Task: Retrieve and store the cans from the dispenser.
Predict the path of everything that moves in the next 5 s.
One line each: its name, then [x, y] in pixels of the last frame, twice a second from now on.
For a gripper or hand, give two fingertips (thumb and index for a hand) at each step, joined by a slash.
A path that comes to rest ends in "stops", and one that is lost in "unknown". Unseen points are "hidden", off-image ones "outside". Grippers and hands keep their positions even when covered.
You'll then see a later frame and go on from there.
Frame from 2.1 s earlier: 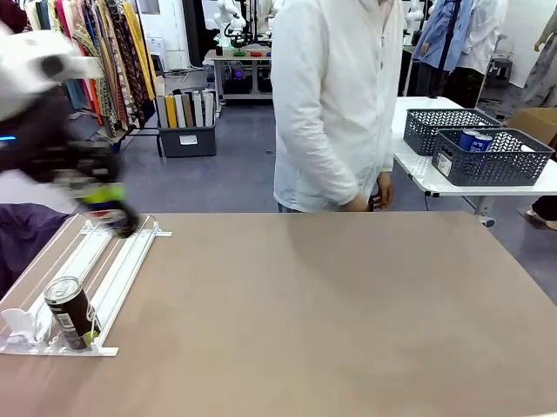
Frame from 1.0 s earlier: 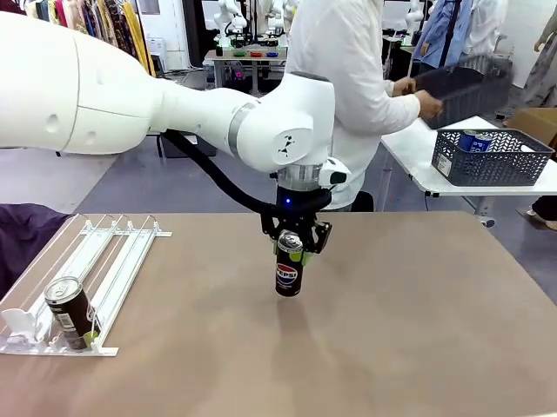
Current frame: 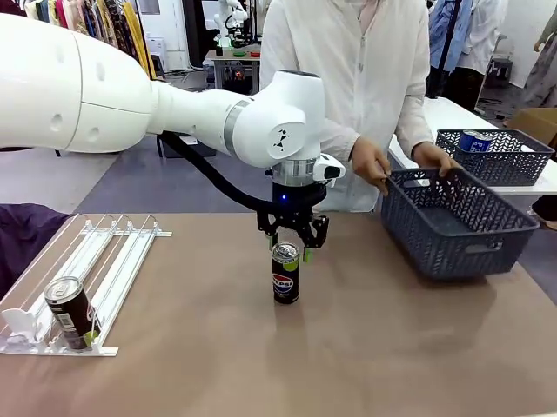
black Pepsi can: [285, 273] [287, 272] [287, 272] [287, 272] [287, 272] [287, 272] [287, 272] [288, 272] [366, 231] [433, 219] [447, 235]
dark gray plastic basket: [455, 222] [453, 262] stops
hand on the left: [388, 170]/[386, 193] [384, 201]/[379, 222] [348, 189]/[342, 195] [293, 210]/[288, 218] outside [293, 211]/[288, 220] [310, 197]/[310, 207] [307, 244]/[299, 246] [380, 208]/[375, 219] [446, 195]/[448, 211] [435, 217]/[438, 230]
hand on the right: [442, 175]/[454, 172] [445, 206]/[456, 200] [407, 194]/[415, 195] [388, 204]/[393, 210] outside [374, 212]/[379, 220] [361, 217]/[366, 225] [355, 213]/[361, 220] [354, 212]/[360, 218] outside outside
robot's left gripper: [307, 260]/[276, 249] [312, 255]/[275, 243] [276, 213]/[236, 207] [94, 175]/[76, 204] outside/[1, 265] outside outside [28, 227]/[8, 250] [65, 252]/[10, 249] [66, 249]/[12, 248] [82, 273]/[32, 270]

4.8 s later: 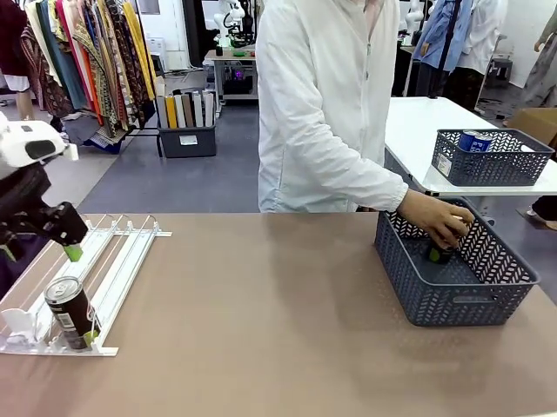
black Pepsi can: [73, 314] [73, 314] [73, 314] [73, 314] [73, 313] [65, 297] [36, 245] [23, 243] [77, 247] [205, 256] [250, 270]
hand on the left: [463, 217]/[467, 231] [393, 216]/[394, 228] [324, 214]/[321, 224] [282, 213]/[277, 222] outside outside outside outside outside outside outside
hand on the right: outside outside outside [373, 213]/[379, 221] outside [360, 215]/[366, 223] [335, 219]/[341, 226] [341, 217]/[347, 225] [350, 217]/[356, 224] [354, 216]/[360, 224] [355, 216]/[361, 224]
robot's left gripper: [76, 259]/[25, 256] [86, 292]/[36, 291] [92, 306]/[43, 306] [89, 307]/[44, 308] [86, 309]/[54, 310] [83, 298]/[51, 298] [37, 231]/outside [19, 235]/outside [65, 243]/[28, 242] [226, 253]/[198, 244] [279, 273]/[253, 265]

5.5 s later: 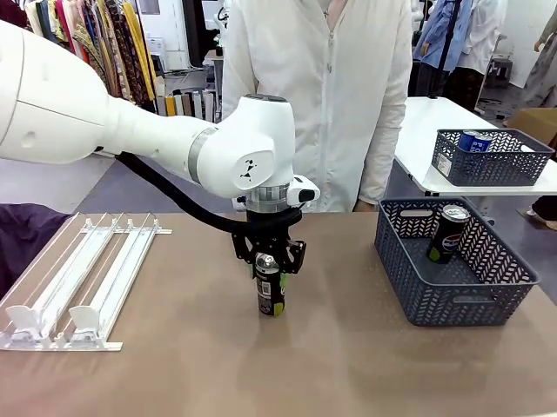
black Pepsi can: [447, 235] [447, 235] [447, 235] [447, 235] [447, 235] [447, 235] [447, 235] [447, 235] [447, 235] [445, 232] [438, 225]
black Pepsi can: [270, 284] [272, 283] [272, 283] [272, 283] [326, 265] [379, 246] [411, 235] [411, 235] [412, 235] [410, 233] [407, 228]
dark gray plastic basket: [453, 262] [453, 262] [453, 262] [453, 262] [453, 262] [453, 262] [453, 262] [453, 262] [453, 262] [451, 259] [445, 252]
hand on the left: outside outside outside [278, 196]/[274, 205] [335, 205]/[328, 216] [392, 213]/[381, 227] [408, 218]/[396, 233] [361, 218]/[352, 230] [314, 217]/[308, 228] [303, 213]/[299, 226] [344, 203]/[344, 225]
robot's left gripper: [283, 284]/[258, 276] [288, 283]/[255, 273] [273, 243]/[231, 238] [107, 208]/[80, 238] outside outside stops

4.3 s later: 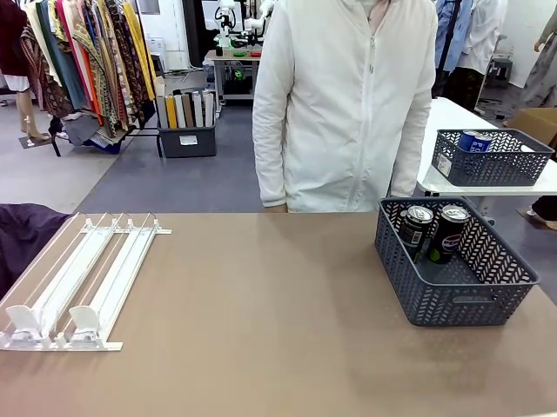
black Pepsi can: [447, 235] [441, 228] [434, 221] [433, 193] [434, 160] [434, 127] [440, 128] stops
black Pepsi can: [412, 235] [408, 230] [405, 225] [410, 195] [418, 159] [426, 123] [431, 123] stops
dark gray plastic basket: [453, 262] [447, 255] [442, 248] [444, 213] [447, 172] [450, 130] stops
hand on the left: [286, 217]/[281, 227] [328, 207]/[326, 225] [369, 197]/[371, 224] [394, 175]/[396, 197] [415, 150]/[416, 164] [436, 124]/[436, 131] [390, 155]/[387, 167] [265, 215]/[259, 224] [225, 215]/[220, 225] outside outside
hand on the right: outside outside [430, 190]/[445, 189] outside outside outside [388, 142]/[393, 147] [355, 202]/[358, 208] [328, 211]/[333, 218] [326, 216]/[331, 224] [329, 210]/[334, 217]

